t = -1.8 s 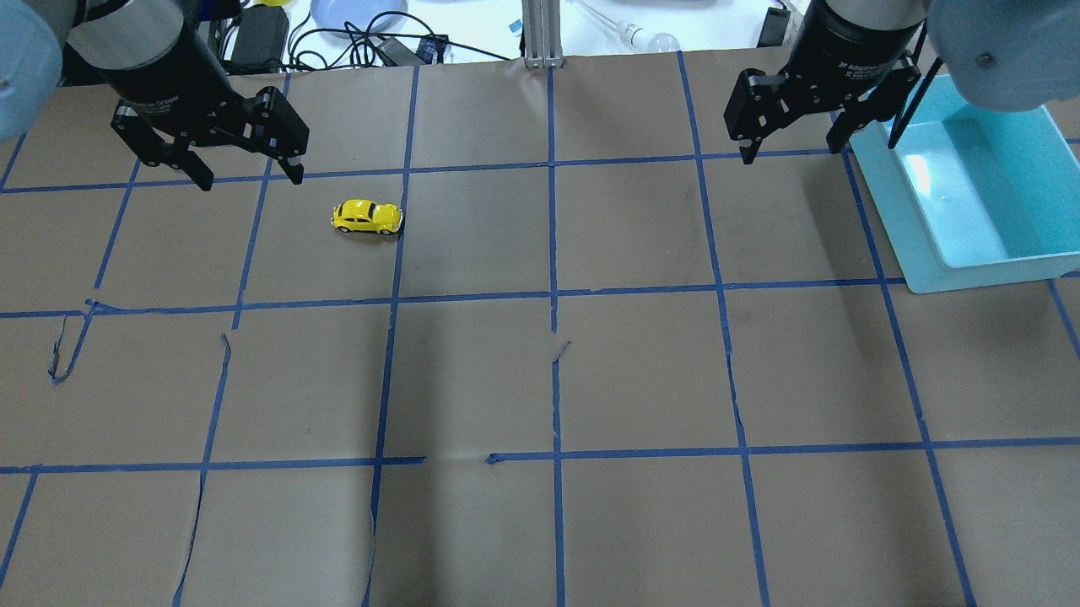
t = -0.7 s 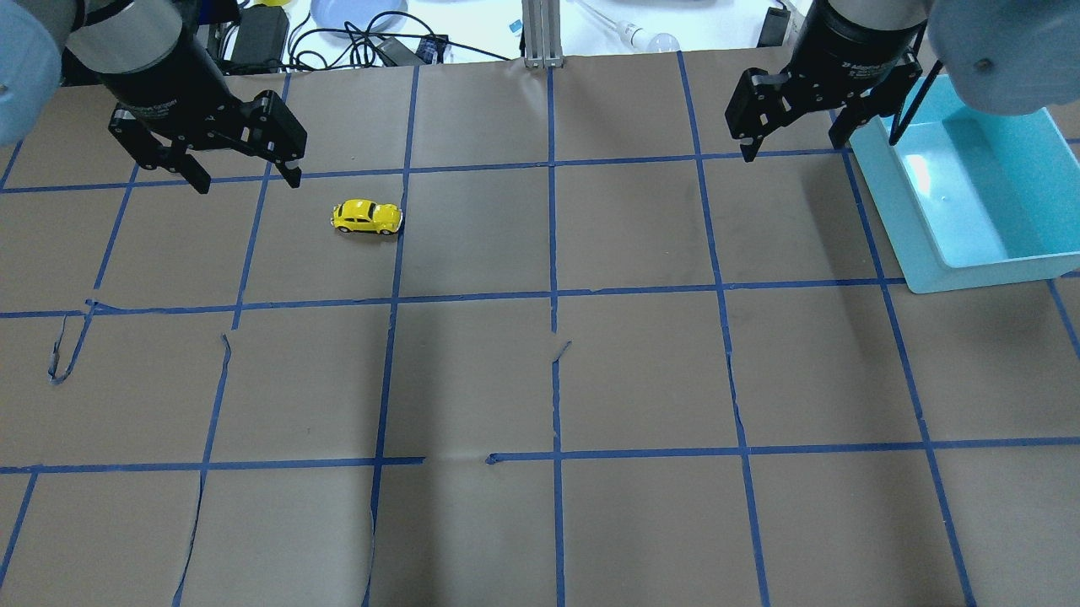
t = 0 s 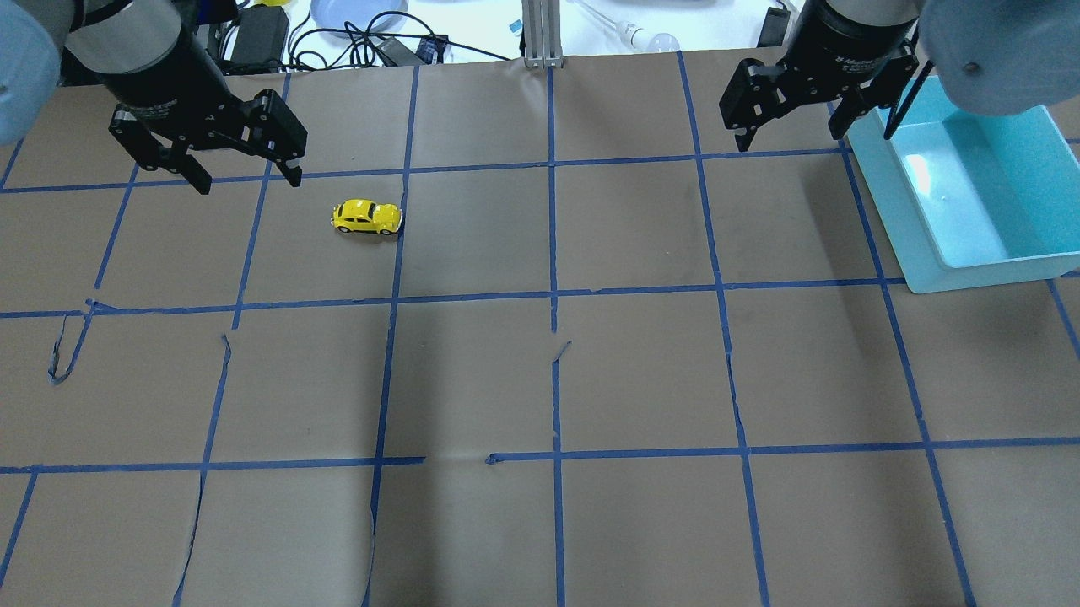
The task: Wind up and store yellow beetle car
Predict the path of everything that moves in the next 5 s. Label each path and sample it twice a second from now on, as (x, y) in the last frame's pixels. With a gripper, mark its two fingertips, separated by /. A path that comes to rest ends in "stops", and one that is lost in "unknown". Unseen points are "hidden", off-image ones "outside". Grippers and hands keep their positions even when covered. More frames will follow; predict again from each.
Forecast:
robot's left gripper: (213, 185)/(295, 177) (210, 185)/(293, 177) (209, 185)/(292, 177) (204, 186)/(285, 177) (215, 169)/(291, 149) (252, 199)/(311, 160) (288, 221)/(327, 174) (318, 222)/(338, 172) (340, 234)/(355, 186) (348, 240)/(363, 193) (351, 239)/(365, 195)
robot's right gripper: (743, 144)/(829, 133) (745, 142)/(833, 139) (761, 163)/(851, 158) (763, 164)/(853, 159) (766, 157)/(848, 152) (760, 152)/(835, 149) (756, 135)/(826, 133) (753, 136)/(829, 134) (748, 135)/(834, 133) (759, 139)/(826, 135) (761, 140)/(823, 136)

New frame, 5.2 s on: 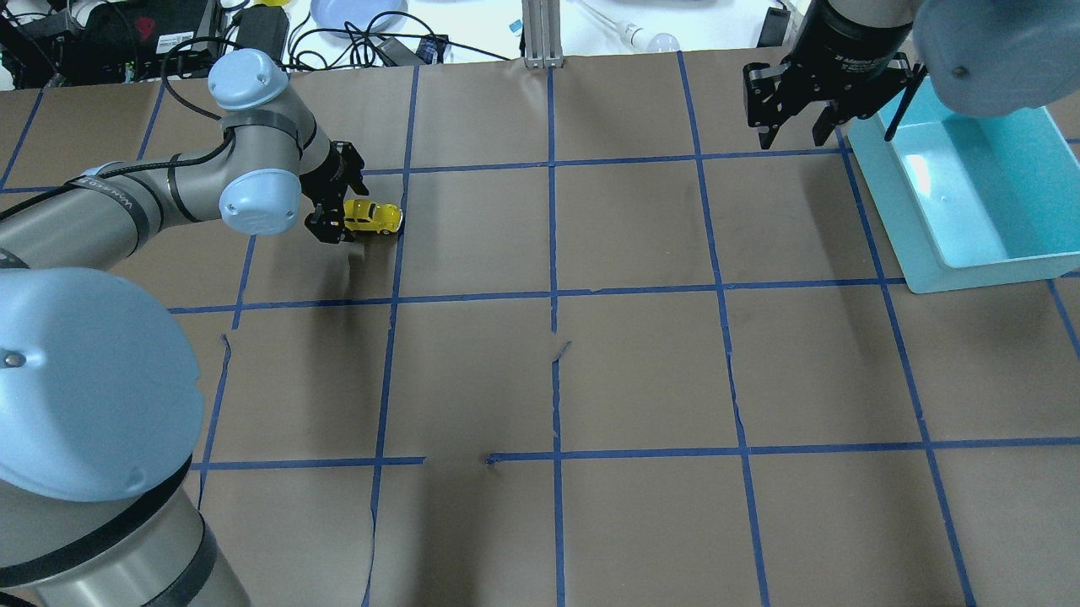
yellow beetle toy car: (368, 217) (372, 208) (375, 199) (417, 194) (430, 208) (421, 213) (407, 214) (392, 214) (374, 215) (355, 216) (341, 216)
robot's left gripper: (352, 238)/(365, 195) (357, 232)/(366, 201) (360, 211)/(365, 188) (419, 207)/(420, 183) (430, 222)/(431, 199) (414, 226)/(415, 203) (402, 226)/(402, 204) (385, 226)/(385, 203) (364, 227)/(365, 205) (349, 226)/(352, 204) (329, 225)/(332, 203)

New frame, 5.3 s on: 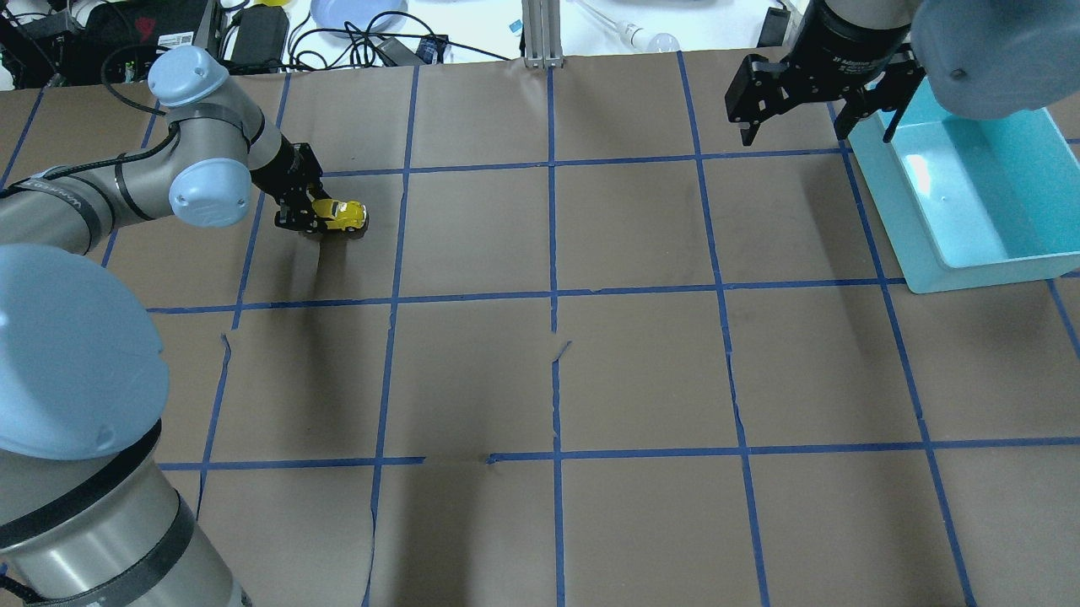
yellow beetle toy car: (332, 216) (334, 217) (336, 217) (402, 219) (541, 223) (687, 228) (825, 234) (844, 234) stops
robot's left gripper: (315, 227)/(319, 205) (307, 228)/(311, 206) (305, 226)/(309, 201) (298, 221)/(306, 181) (266, 190)/(291, 145) (190, 154)/(247, 116) (128, 118)/(207, 88) (135, 98)/(225, 75) (170, 117)/(261, 122) (199, 147)/(285, 148) (199, 163)/(284, 162)
robot's right gripper: (749, 138)/(835, 133) (749, 138)/(835, 133) (750, 139)/(835, 134) (749, 139)/(835, 134) (748, 140)/(834, 134) (747, 144)/(832, 138) (746, 150)/(830, 141) (749, 187)/(816, 165) (800, 202)/(840, 165) (866, 220)/(867, 171) (877, 237)/(860, 188)

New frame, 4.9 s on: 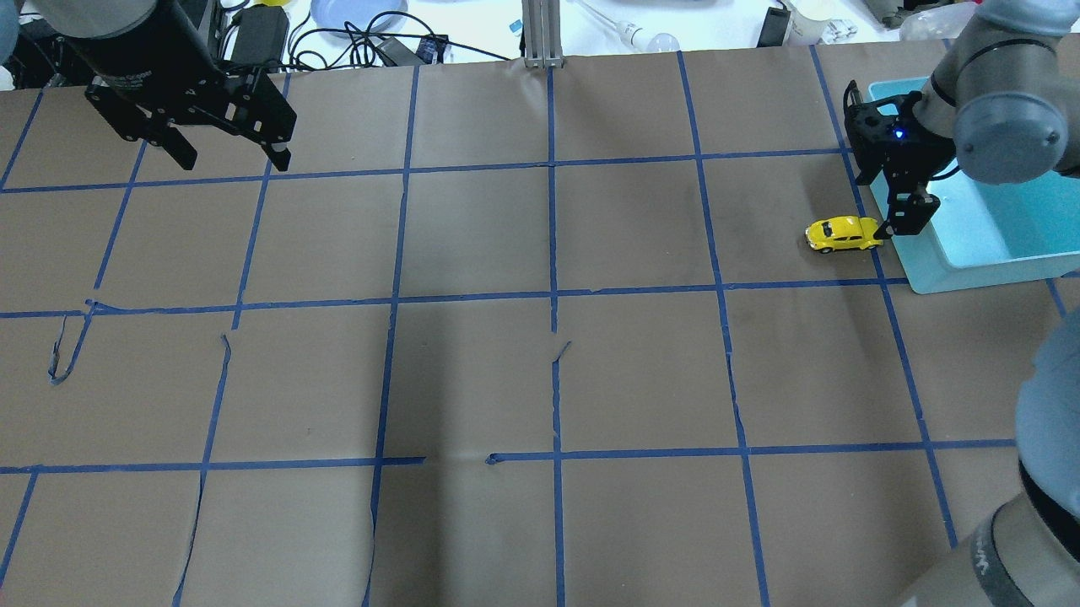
yellow beetle toy car: (844, 234) (844, 234) (844, 234) (847, 226) (874, 185) (939, 153) (959, 167) (965, 192) (964, 208) stops
robot's left gripper: (197, 161)/(283, 160) (203, 168)/(287, 168) (211, 179)/(293, 180) stops
robot's right gripper: (880, 233)/(864, 183) (866, 245)/(851, 196) (851, 248)/(839, 208) (845, 241)/(839, 217) (856, 196)/(852, 170) (950, 165)/(941, 139) (968, 180)/(955, 156) (970, 201)/(957, 178) (973, 218)/(961, 193) (999, 213)/(980, 161) (938, 184)/(944, 131)

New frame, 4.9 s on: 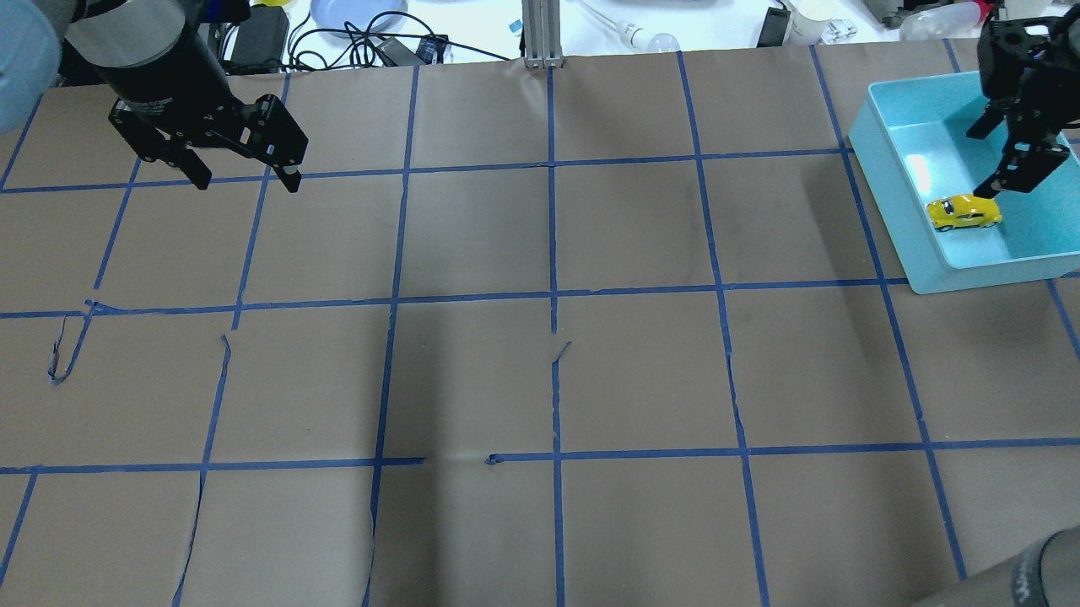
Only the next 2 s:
robot's right gripper: (972, 190)/(969, 135) (805, 180)/(848, 142) (717, 162)/(794, 147) (730, 158)/(815, 147) (737, 156)/(822, 144)

